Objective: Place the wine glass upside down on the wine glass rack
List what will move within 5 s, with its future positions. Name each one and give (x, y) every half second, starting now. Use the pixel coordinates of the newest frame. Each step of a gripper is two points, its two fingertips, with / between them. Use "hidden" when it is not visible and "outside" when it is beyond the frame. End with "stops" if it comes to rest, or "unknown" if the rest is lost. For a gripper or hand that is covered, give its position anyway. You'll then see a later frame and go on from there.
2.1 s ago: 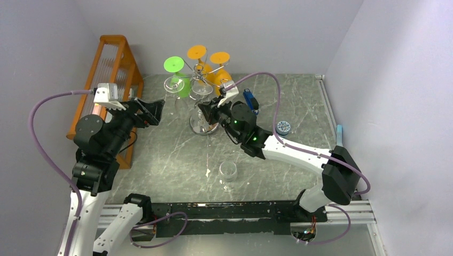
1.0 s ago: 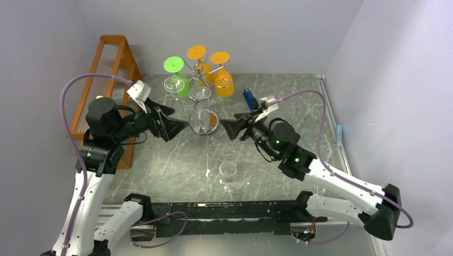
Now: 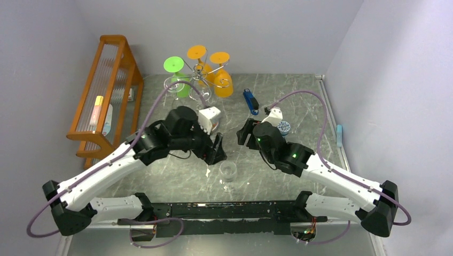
clear wine glass: (228, 173) (228, 173) (228, 173) (228, 174) (229, 159) (229, 143) (229, 134) (233, 132) (236, 130) (241, 124) (250, 111)
robot's left gripper: (213, 145)/(226, 158) (219, 158)/(228, 168) (221, 166)/(225, 170) (222, 165)/(222, 166) (219, 141)/(220, 142) (215, 134)/(215, 134) (214, 130)/(214, 130) (214, 129)/(214, 129) (207, 131)/(218, 136) (186, 130)/(204, 139) (182, 115)/(205, 121)
robot's right gripper: (239, 132)/(253, 134) (244, 128)/(257, 131) (247, 129)/(261, 133) (248, 129)/(260, 134) (249, 132)/(256, 139) (241, 128)/(244, 136) (240, 122)/(239, 128) (235, 121)/(235, 123) (235, 122)/(235, 122) (248, 115)/(249, 115) (250, 102)/(250, 102)

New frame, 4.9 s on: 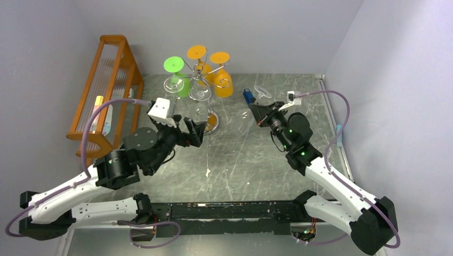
clear wine glass: (251, 112) (239, 104) (227, 96) (224, 98) (222, 102) (220, 104) (219, 103) (219, 104) (219, 105) (219, 105) (220, 109)
orange wine glass: (202, 66) (202, 66) (202, 66) (203, 66) (207, 67) (209, 68) (208, 67) (210, 68) stops
orange wine glass: (222, 76) (222, 76) (222, 76) (223, 77) (225, 79) (226, 81) stops
robot's left gripper: (182, 116)/(205, 122) (173, 114)/(197, 119) stops
robot's right gripper: (251, 104)/(251, 104) (235, 91)/(235, 90) (226, 87)/(226, 87) (221, 89)/(221, 89) (218, 93)/(218, 93) (216, 94)/(216, 94) (216, 92)/(216, 92) (218, 91)/(218, 91) (216, 96)/(216, 96) (215, 97)/(215, 97) (216, 103)/(216, 103)

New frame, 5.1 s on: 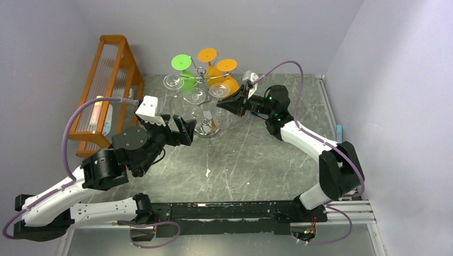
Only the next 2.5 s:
robot's left gripper: (171, 115)/(195, 120) (169, 115)/(193, 120) (167, 117)/(191, 121) (157, 113)/(182, 118) (123, 111)/(148, 114) (117, 113)/(142, 118)
robot's right gripper: (217, 103)/(217, 103) (221, 97)/(221, 97) (219, 102)/(222, 97) (229, 113)/(238, 104) (265, 119)/(281, 118) (309, 110)/(330, 111)

